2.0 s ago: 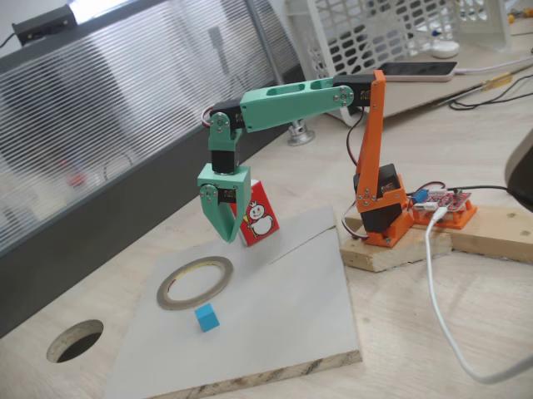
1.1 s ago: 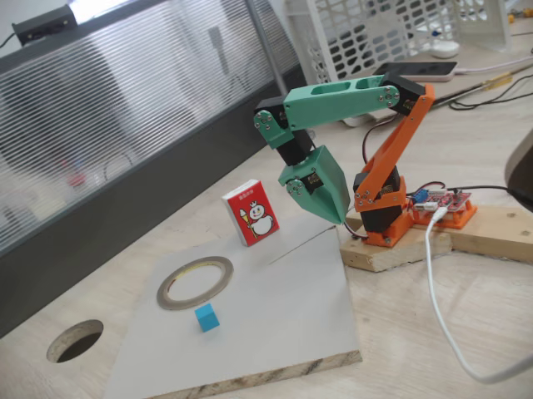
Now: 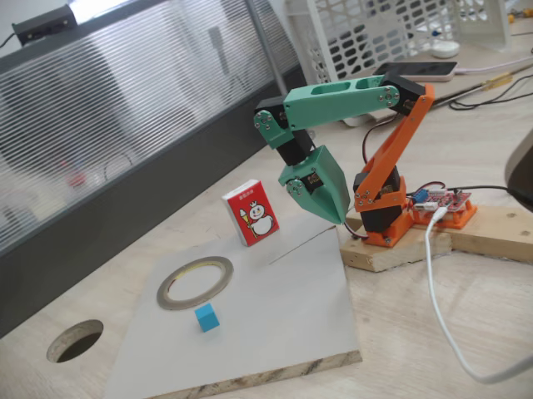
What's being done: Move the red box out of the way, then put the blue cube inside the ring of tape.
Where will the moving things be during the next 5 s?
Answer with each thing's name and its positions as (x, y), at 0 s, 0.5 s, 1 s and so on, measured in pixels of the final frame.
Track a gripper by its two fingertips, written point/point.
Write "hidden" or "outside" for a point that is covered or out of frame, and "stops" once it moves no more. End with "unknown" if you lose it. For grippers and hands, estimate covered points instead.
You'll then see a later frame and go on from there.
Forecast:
red box: (251, 213) (251, 213) (251, 213) (251, 213) (245, 216) (237, 222) stops
green gripper: (341, 224)/(344, 223) (341, 228)/(345, 226) (308, 216)/(311, 214) (288, 209)/(291, 207) (265, 211)/(268, 210) (224, 209)/(227, 210) (208, 196)/(211, 198) (224, 200)/(227, 201) (248, 208)/(251, 208) (252, 214)/(256, 213) (250, 217)/(253, 216)

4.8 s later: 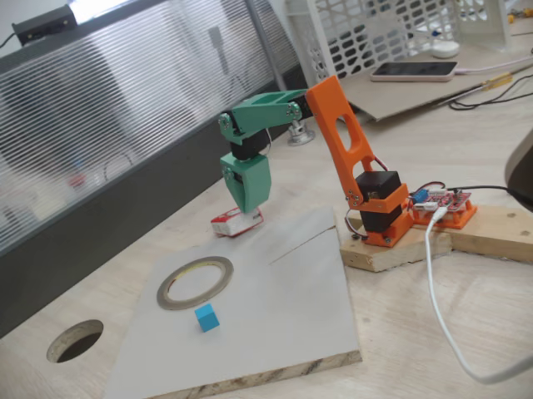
red box: (236, 222) (237, 222) (228, 222) (225, 222) stops
green gripper: (248, 212)/(252, 212) (252, 224)/(255, 223) (236, 220)/(240, 219) (235, 221)/(238, 221) (236, 226)/(240, 225) (240, 232)/(243, 231) (254, 246)/(258, 246) (269, 261)/(273, 260) (268, 260)/(273, 259) (265, 263)/(269, 262) (251, 273)/(255, 272)

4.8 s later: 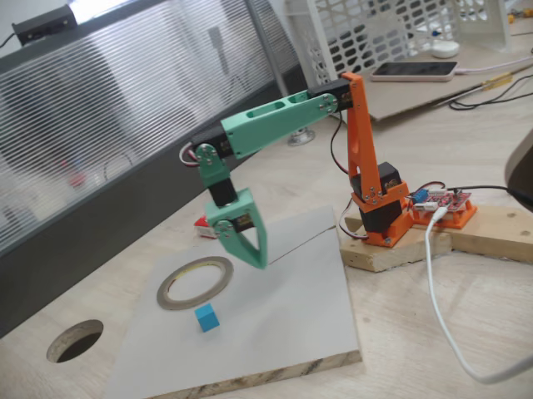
green gripper: (261, 268)/(265, 268) (236, 279)/(240, 278) (212, 290)/(216, 289) (196, 292)/(209, 290) (172, 298)/(209, 290) (180, 305)/(217, 295) (189, 311)/(225, 299) (197, 318)/(232, 303) (188, 319)/(226, 306) stops

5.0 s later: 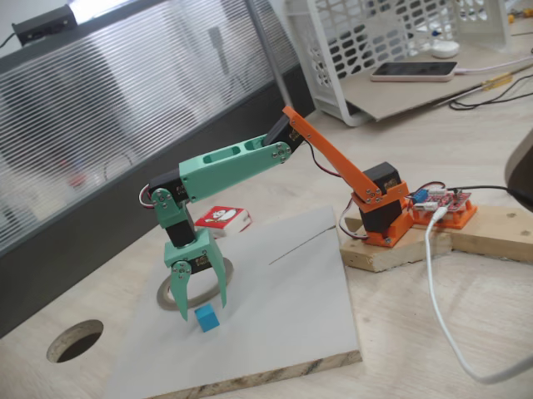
blue cube: (207, 318) (207, 318) (207, 318) (207, 318) (207, 318) (209, 317) (218, 313) (217, 310) (209, 295) (205, 272) (202, 247)
green gripper: (187, 321)/(224, 308) (188, 325)/(226, 312) (190, 329)/(228, 316) (192, 332)/(230, 320) (193, 333)/(231, 320) (196, 330)/(230, 319) (209, 319)/(228, 313) (208, 316)/(227, 310) (199, 300)/(219, 295) (195, 277)/(214, 272) (193, 250)/(210, 247)

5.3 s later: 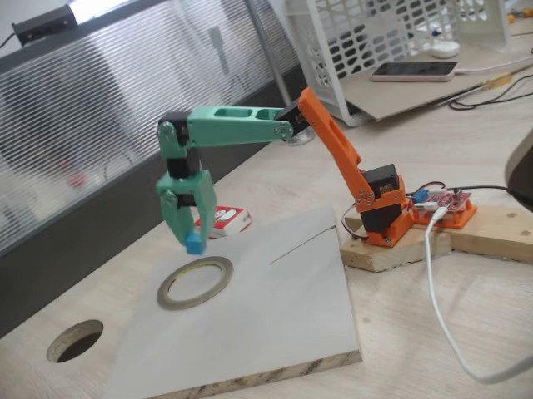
blue cube: (195, 244) (189, 258) (186, 263) (184, 257) (179, 257) (181, 257) (190, 258) (190, 258) (190, 258) (188, 261) (187, 266)
green gripper: (186, 246)/(203, 244) (179, 260)/(197, 257) (176, 265)/(194, 262) (174, 260)/(192, 257) (170, 259)/(187, 257) (172, 260)/(189, 257) (181, 260)/(198, 257) (181, 260)/(198, 257) (181, 260)/(198, 257) (179, 264)/(197, 261) (176, 268)/(195, 265)

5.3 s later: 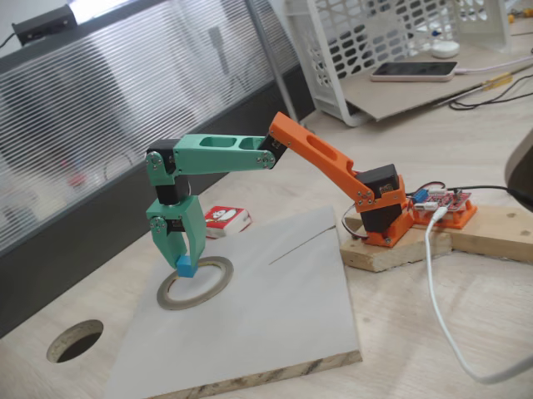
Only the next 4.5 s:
blue cube: (187, 266) (193, 264) (203, 269) (205, 278) stops
green gripper: (176, 268)/(194, 265) (183, 267)/(200, 263) (184, 266)/(210, 260) (172, 261)/(213, 256) (180, 248)/(222, 244) (187, 234)/(230, 231) (206, 224)/(234, 221) (243, 223)/(247, 222) (278, 229)/(283, 228) (314, 234)/(318, 233)

